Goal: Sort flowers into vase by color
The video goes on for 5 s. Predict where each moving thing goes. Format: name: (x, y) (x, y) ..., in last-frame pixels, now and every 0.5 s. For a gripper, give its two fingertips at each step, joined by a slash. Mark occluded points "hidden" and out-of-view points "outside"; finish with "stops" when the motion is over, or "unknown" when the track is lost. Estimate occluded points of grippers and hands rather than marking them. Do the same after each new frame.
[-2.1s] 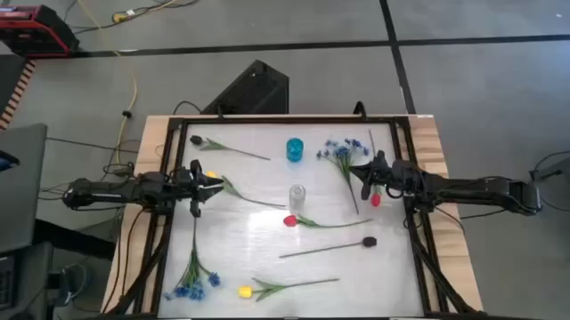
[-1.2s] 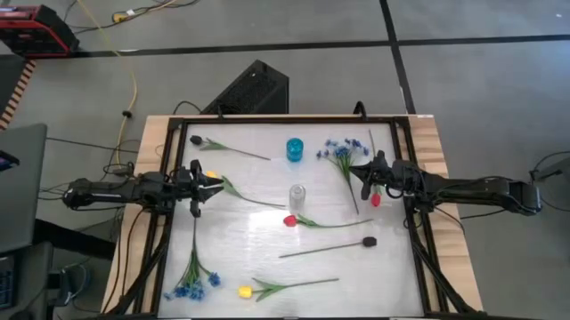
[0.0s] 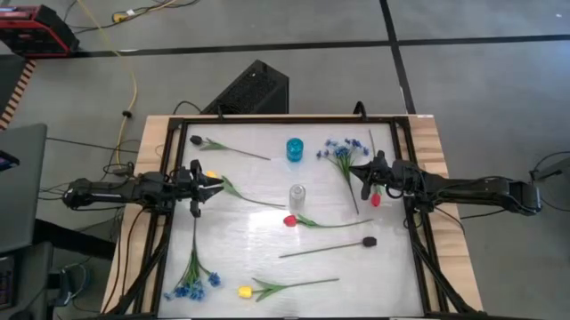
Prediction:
blue flower bunch: (344, 165) (344, 165) (344, 165) (344, 165) (344, 165) (342, 165) (329, 156) (299, 107) (291, 104) (293, 103) (294, 110)
robot's left gripper: (224, 182)/(224, 188) (223, 181)/(223, 186) (222, 174)/(222, 179) (244, 179)/(245, 185) (249, 178)/(251, 183) stops
robot's right gripper: (349, 169)/(349, 168) (349, 169)/(349, 167) (345, 174)/(346, 173) (345, 175)/(346, 174) (345, 182)/(350, 178) (345, 190)/(356, 183) (342, 176)/(342, 176) (298, 130)/(299, 129) (291, 126)/(292, 125) (294, 122)/(295, 121) (294, 132)/(296, 130)

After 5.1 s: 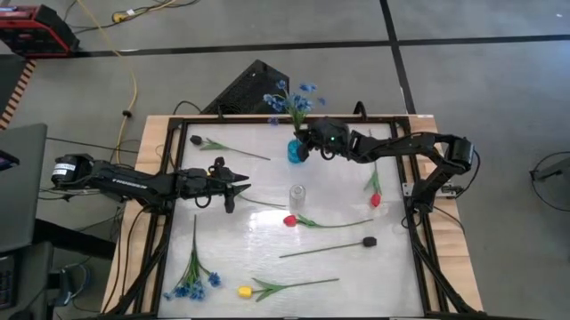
blue flower bunch: (192, 270) (192, 270) (192, 270) (192, 270) (192, 270) (192, 270) (192, 270) (192, 270) (202, 263) (235, 253) (260, 255)
robot's left gripper: (249, 179)/(251, 185) (249, 180)/(251, 186) (250, 183)/(251, 189) (250, 211)/(249, 217) (222, 218)/(224, 221) (202, 233)/(208, 239) (189, 246)/(200, 251) (192, 253)/(203, 257) (211, 243)/(211, 243) (257, 235)/(257, 236) (275, 234)/(275, 234)
robot's right gripper: (294, 134)/(296, 132) (302, 149)/(308, 142) (310, 183)/(313, 172) (303, 221)/(300, 208) (299, 234)/(295, 221) (303, 254)/(297, 241) (319, 271)/(313, 258) (330, 268)/(323, 256) (334, 270)/(328, 257) (325, 265)/(316, 254) (305, 244)/(300, 237)

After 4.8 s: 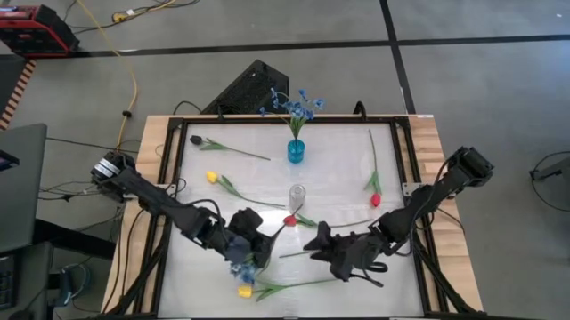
blue flower bunch: (258, 255) (262, 254) (266, 252) (272, 257) (281, 271) (314, 238) (313, 195) (301, 198) (295, 192) stops
robot's left gripper: (273, 239)/(273, 239) (277, 231)/(277, 231) (279, 230)/(279, 230) (282, 232)/(282, 232) (281, 216)/(282, 217) (267, 210)/(269, 212) (299, 227)/(301, 234) (307, 220)/(311, 237) (308, 220)/(312, 234) (310, 228)/(310, 228) (303, 232)/(303, 232)
robot's right gripper: (310, 256)/(304, 247) (299, 225)/(294, 217) (296, 212)/(292, 205) (295, 207)/(292, 203) (303, 224)/(302, 223) (325, 248)/(324, 247) (318, 224)/(317, 223) (304, 230)/(303, 229) (300, 225)/(300, 223) (301, 227)/(300, 224) (301, 230)/(299, 222)

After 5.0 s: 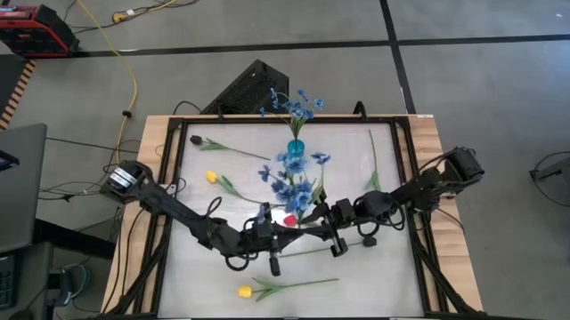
blue flower bunch: (295, 192) (301, 189) (313, 184) (339, 155) (330, 121) (317, 114) (315, 111) (313, 112) (308, 113) (304, 121) (303, 129)
robot's left gripper: (303, 232)/(303, 232) (301, 231)/(301, 231) (299, 228)/(300, 230) (267, 207)/(270, 213) (263, 195)/(266, 201) (259, 196)/(260, 202) (255, 193)/(256, 200) (261, 180)/(262, 187) stops
robot's right gripper: (301, 230)/(299, 222) (298, 230)/(294, 216) (294, 223)/(294, 221) (317, 176)/(318, 175) (309, 143)/(309, 143) (297, 136)/(298, 135) (297, 132)/(298, 131) (298, 132)/(298, 132) (295, 131)/(296, 131) (294, 138)/(297, 134) (296, 147)/(301, 137)

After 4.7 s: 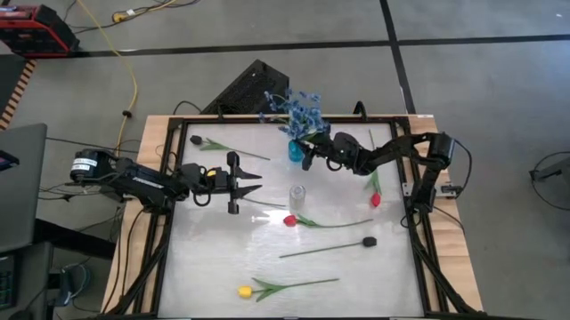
blue flower bunch: (303, 126) (302, 131) (302, 135) stops
black tulip with bare stem: (335, 247) (335, 247) (335, 247) (335, 247) (335, 247) (335, 247) (327, 251) (320, 244) (313, 234) (311, 225) (316, 225)
robot's left gripper: (262, 178)/(262, 185) (263, 175)/(263, 181) (262, 173)/(263, 179) (262, 173)/(263, 179) (269, 193)/(268, 200) (268, 215)/(266, 222) (279, 224)/(277, 231) (301, 243)/(299, 249) (304, 237)/(303, 245) (303, 240)/(302, 247) (303, 239)/(303, 239)
robot's right gripper: (293, 141)/(297, 135) (304, 152)/(309, 141) (336, 169)/(341, 158) (340, 213)/(337, 200) (350, 247)/(345, 233) (357, 255)/(353, 242) (344, 246)/(344, 245) (326, 224)/(325, 224) (326, 216)/(325, 216) (324, 207)/(323, 206) (325, 211)/(322, 210)

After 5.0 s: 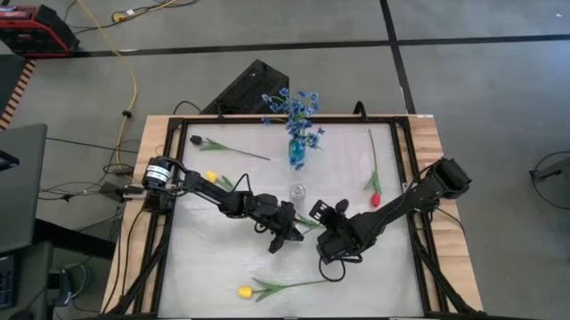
black tulip with bare stem: (316, 225) (319, 218) (312, 211) (295, 206) (296, 201) (310, 184) (325, 167) (327, 148) (327, 129) (326, 110) (320, 109)
robot's left gripper: (303, 239)/(303, 239) (304, 234)/(304, 234) (299, 233)/(299, 233) (289, 217)/(289, 217) (288, 220)/(288, 220) (289, 214)/(289, 214) (280, 206)/(281, 213) stops
robot's right gripper: (325, 211)/(322, 210) (324, 217)/(317, 210) (338, 239)/(335, 222) (311, 232)/(309, 215) (284, 220)/(281, 204) (281, 212)/(281, 211) (307, 181)/(307, 180) (341, 130)/(342, 130) (330, 115)/(330, 115) (318, 112)/(318, 111) (312, 114)/(312, 114)

